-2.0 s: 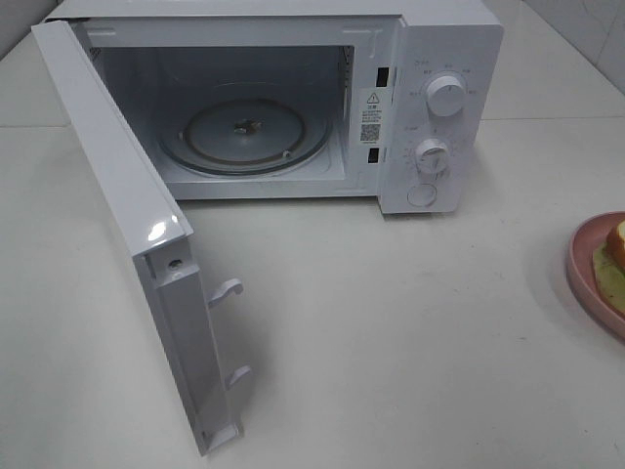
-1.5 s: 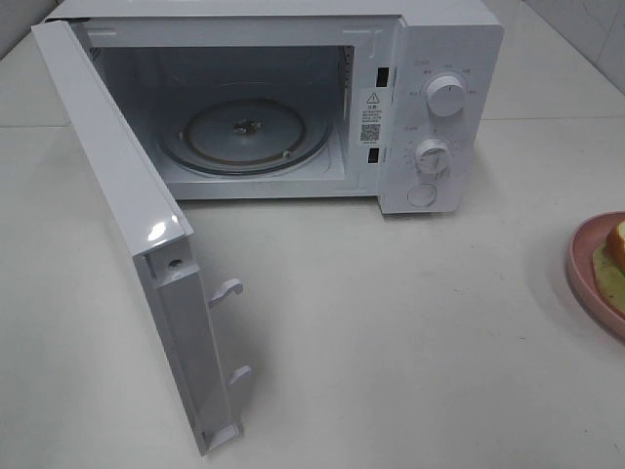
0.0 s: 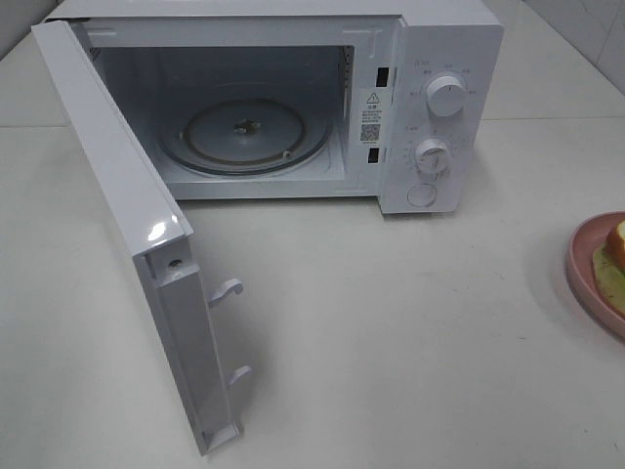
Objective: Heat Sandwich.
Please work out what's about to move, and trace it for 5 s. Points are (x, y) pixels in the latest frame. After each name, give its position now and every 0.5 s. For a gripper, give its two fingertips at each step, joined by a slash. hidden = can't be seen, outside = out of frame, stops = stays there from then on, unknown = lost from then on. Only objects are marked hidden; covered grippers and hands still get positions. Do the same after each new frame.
white microwave door: (127, 223) (127, 223) (127, 223) (127, 223) (127, 223) (155, 206) (184, 190) (212, 174) (224, 146) (229, 134) (229, 127)
black robot gripper: outside outside outside outside outside outside outside (177, 237)/(160, 180) (253, 203)/(231, 150) (316, 177)/(290, 129) (355, 147)/(324, 105)

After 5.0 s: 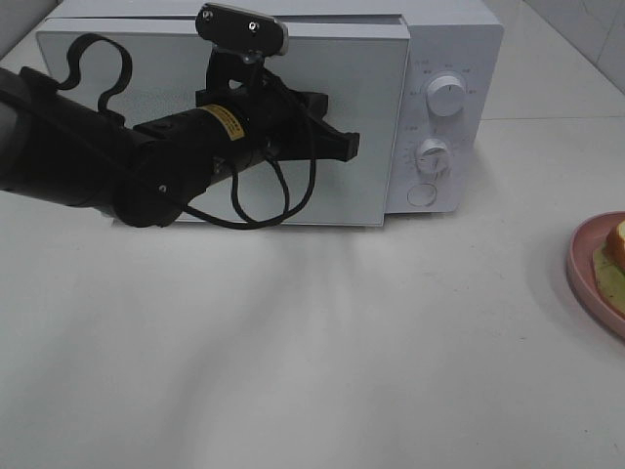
black robot gripper: (356, 145)/(325, 103) (393, 134)/(361, 96) (403, 132)/(370, 96) (382, 140)/(350, 105) (361, 148)/(329, 113) (321, 186)/(294, 147) (295, 211)/(269, 185) (228, 234)/(204, 204) outside outside outside

